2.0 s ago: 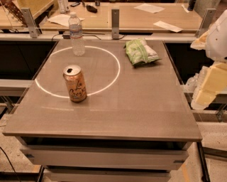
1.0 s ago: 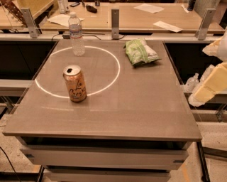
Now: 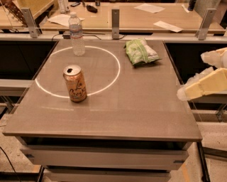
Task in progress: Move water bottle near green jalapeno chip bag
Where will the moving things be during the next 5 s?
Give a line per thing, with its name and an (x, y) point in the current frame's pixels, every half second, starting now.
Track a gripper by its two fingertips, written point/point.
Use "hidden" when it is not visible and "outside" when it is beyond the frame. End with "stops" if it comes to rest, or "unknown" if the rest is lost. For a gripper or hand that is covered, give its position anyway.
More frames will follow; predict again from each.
robot gripper: (180, 95)/(202, 57) (165, 101)/(189, 66) (160, 103)/(184, 69) (146, 106)/(180, 75) (130, 106)/(174, 81) (126, 100)/(172, 78) (130, 96)/(173, 74) (127, 91)/(170, 68) (124, 87)/(167, 63) (114, 80)/(157, 56) (103, 74)/(145, 51)

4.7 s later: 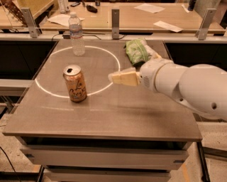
robot gripper: (110, 77)/(153, 54) (99, 72)/(140, 50) (88, 67)/(127, 46) (80, 62)/(117, 43) (75, 59)/(112, 42) (70, 55)/(107, 41) (64, 52)/(101, 39) (61, 50)/(97, 38) (63, 51)/(99, 39) (63, 50)/(98, 38) (62, 47)/(96, 36)

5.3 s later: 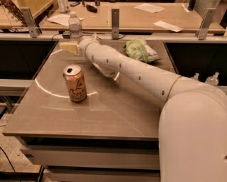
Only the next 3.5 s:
clear plastic water bottle: (77, 35) (76, 35) (79, 34) (87, 33) (99, 38) (112, 43) (128, 49) (132, 49)
robot gripper: (61, 45)/(95, 35) (64, 42)/(85, 36) (70, 40)/(86, 36) (80, 39)/(94, 37) (92, 43)/(107, 41) (104, 49)/(120, 47) (120, 55)/(137, 53) (124, 55)/(141, 54)

